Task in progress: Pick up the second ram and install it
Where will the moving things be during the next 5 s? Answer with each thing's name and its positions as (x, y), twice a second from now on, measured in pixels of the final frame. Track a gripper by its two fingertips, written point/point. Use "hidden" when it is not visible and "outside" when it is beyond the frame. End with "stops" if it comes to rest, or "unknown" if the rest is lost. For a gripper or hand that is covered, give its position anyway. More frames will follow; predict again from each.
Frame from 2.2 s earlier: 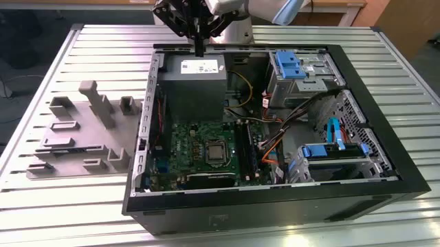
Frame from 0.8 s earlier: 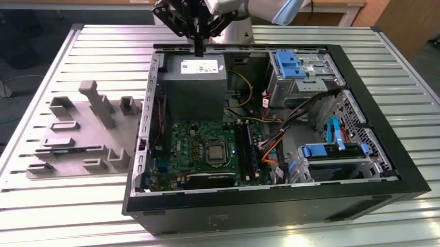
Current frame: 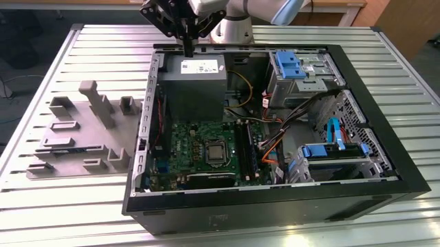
gripper: (192, 64)/(191, 64) (185, 65)/(185, 65) (180, 65)/(179, 65) (171, 66)/(171, 66) (162, 66)/(162, 66) (153, 68)/(153, 68) (144, 70)/(144, 70) (137, 74)/(136, 74) (128, 77)/(128, 77) (122, 81)/(121, 81) (116, 86)/(116, 86)

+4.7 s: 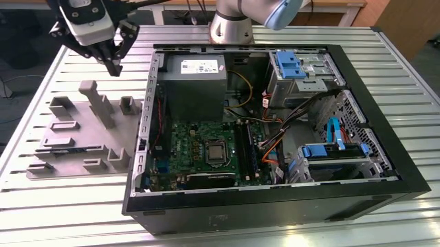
gripper: (120, 83)/(119, 83) (113, 88)/(113, 88) (105, 93)/(105, 93) (98, 98)/(97, 98) (91, 101)/(91, 101) (84, 105)/(83, 105) (77, 107)/(77, 107) (71, 111)/(71, 111) (66, 114)/(66, 114) (64, 117)/(64, 117) (63, 120)/(63, 120)

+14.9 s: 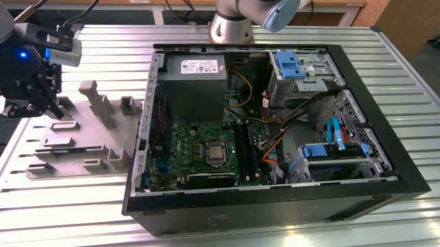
gripper: (60, 127)/(59, 127) (59, 127)/(59, 127) (59, 128)/(59, 128) (59, 128)/(59, 128) (60, 130)/(60, 130) (61, 133)/(61, 133) (61, 136)/(61, 136) (62, 140)/(62, 140) (63, 143)/(63, 144) (62, 146)/(62, 146) (61, 148)/(61, 149)

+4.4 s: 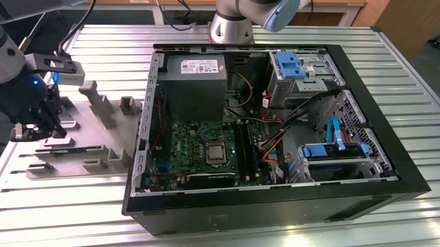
gripper: (62, 145)/(62, 146) (61, 148)/(61, 148) (62, 151)/(62, 152) (64, 154)/(64, 154) (64, 154)/(64, 154) (65, 152)/(63, 157) (66, 150)/(62, 161) (67, 151)/(63, 162) stops

